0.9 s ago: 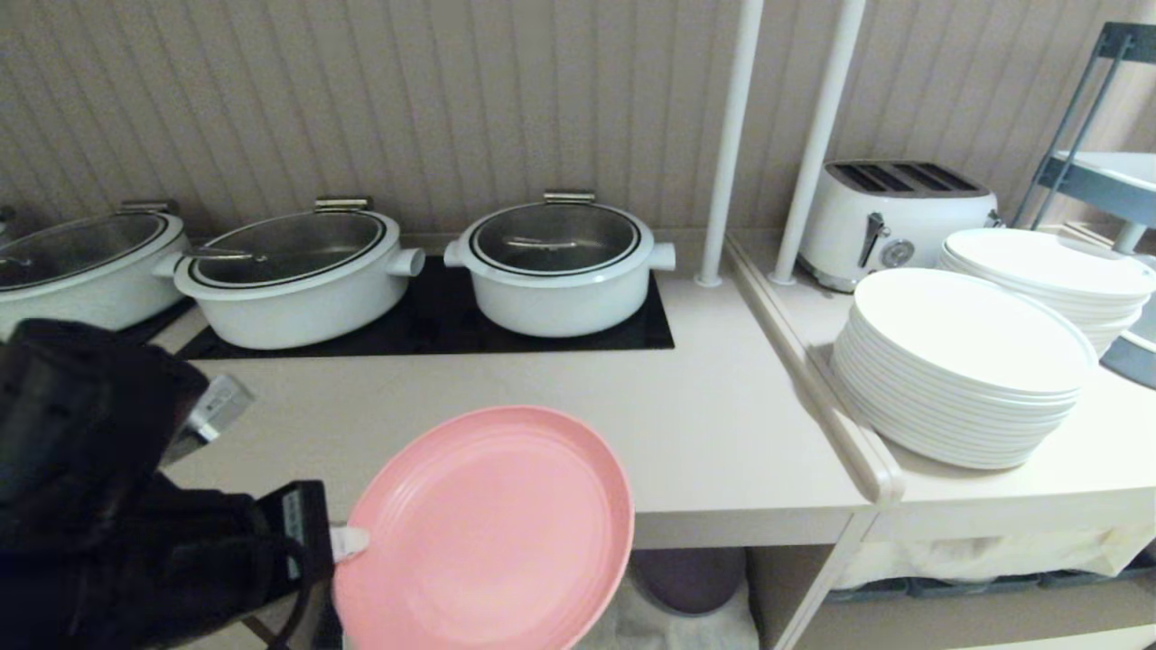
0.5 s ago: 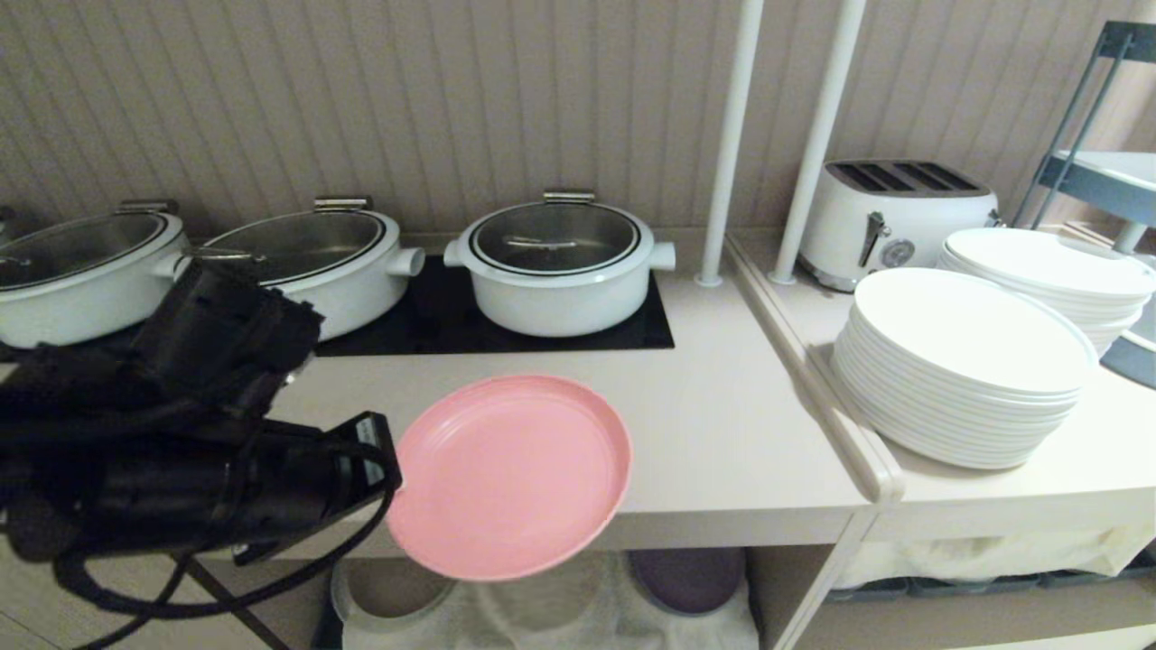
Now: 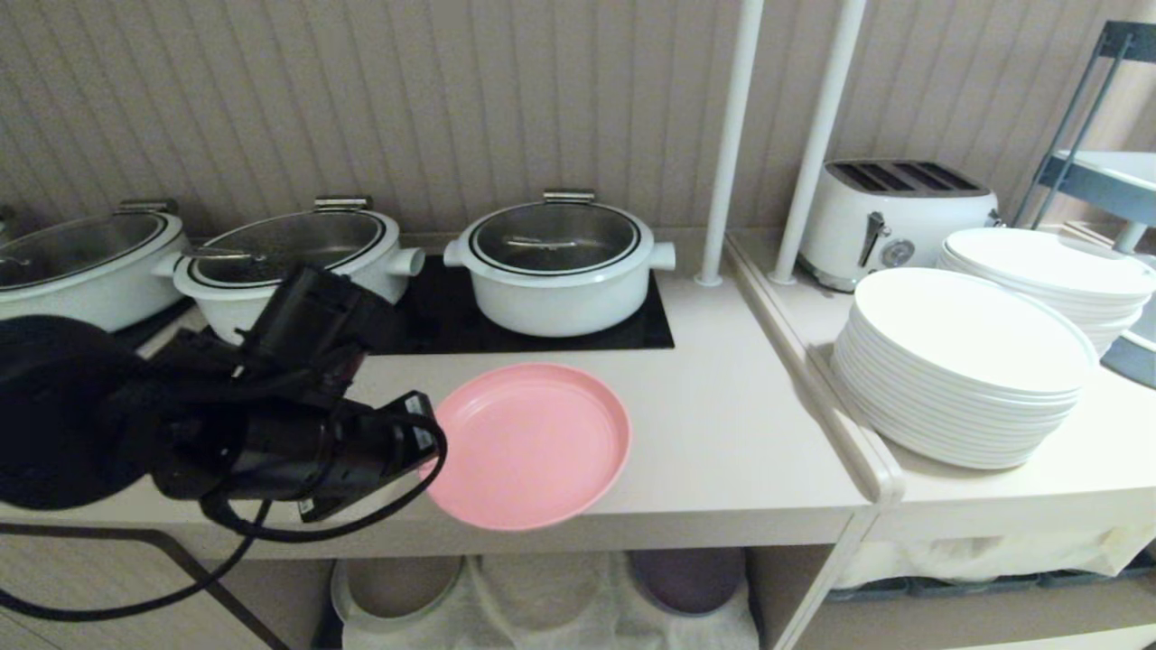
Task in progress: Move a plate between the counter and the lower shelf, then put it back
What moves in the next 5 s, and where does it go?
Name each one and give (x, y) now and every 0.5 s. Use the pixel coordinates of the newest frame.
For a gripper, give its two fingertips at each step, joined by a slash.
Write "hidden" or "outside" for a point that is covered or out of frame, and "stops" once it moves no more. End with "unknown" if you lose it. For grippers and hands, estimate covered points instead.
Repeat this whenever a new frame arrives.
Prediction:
pink plate: (524, 446) (524, 422) (528, 415) (533, 413) (536, 406) stops
robot's left gripper: (425, 462)/(429, 459) (433, 437)/(437, 434) (446, 430)/(449, 428) (457, 429)/(460, 428) (462, 427)/(465, 425) (465, 417)/(468, 416) (465, 421)/(468, 419) (466, 425)/(469, 423) (445, 434)/(485, 412) (425, 421)/(488, 385) (387, 434)/(466, 391)

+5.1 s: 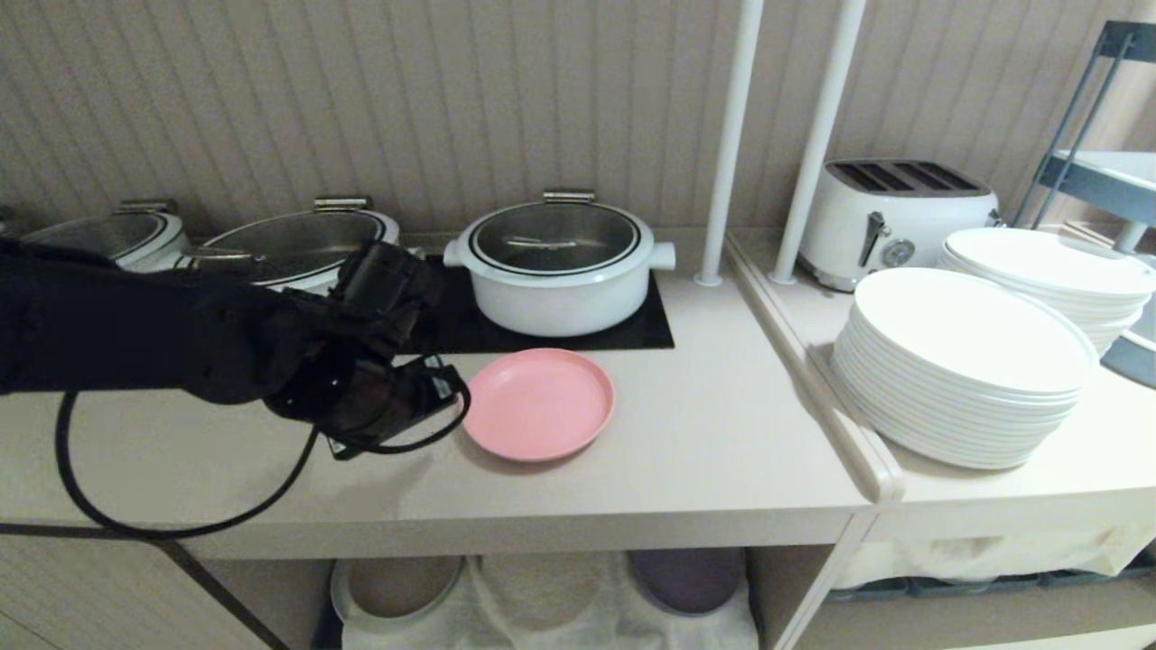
robot's left gripper: (380, 439)/(462, 395) (334, 466)/(396, 433) (260, 439)/(263, 437) (168, 411)/(173, 409) (47, 365)/(53, 365) outside outside outside stops

